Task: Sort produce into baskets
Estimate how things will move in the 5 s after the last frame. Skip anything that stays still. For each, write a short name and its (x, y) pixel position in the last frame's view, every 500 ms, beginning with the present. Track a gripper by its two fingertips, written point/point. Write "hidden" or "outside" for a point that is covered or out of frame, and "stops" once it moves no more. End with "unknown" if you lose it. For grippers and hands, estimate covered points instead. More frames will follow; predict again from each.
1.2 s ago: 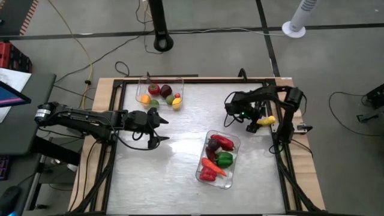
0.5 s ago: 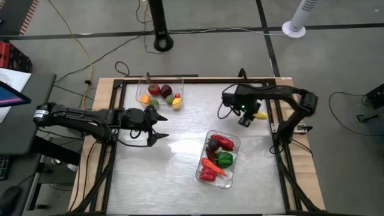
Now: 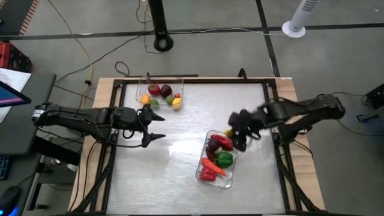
yellow corn cob: (233, 133) (225, 141) stops
robot's left gripper: (165, 120)/(166, 135) (166, 116)/(167, 132) (152, 113)/(154, 129) (143, 109)/(145, 124) (145, 112)/(148, 126) stops
robot's right gripper: (228, 138)/(231, 131) (221, 145)/(224, 133) (230, 133)/(232, 122) (241, 118)/(243, 108) (238, 119)/(241, 111) (237, 123)/(239, 114) stops

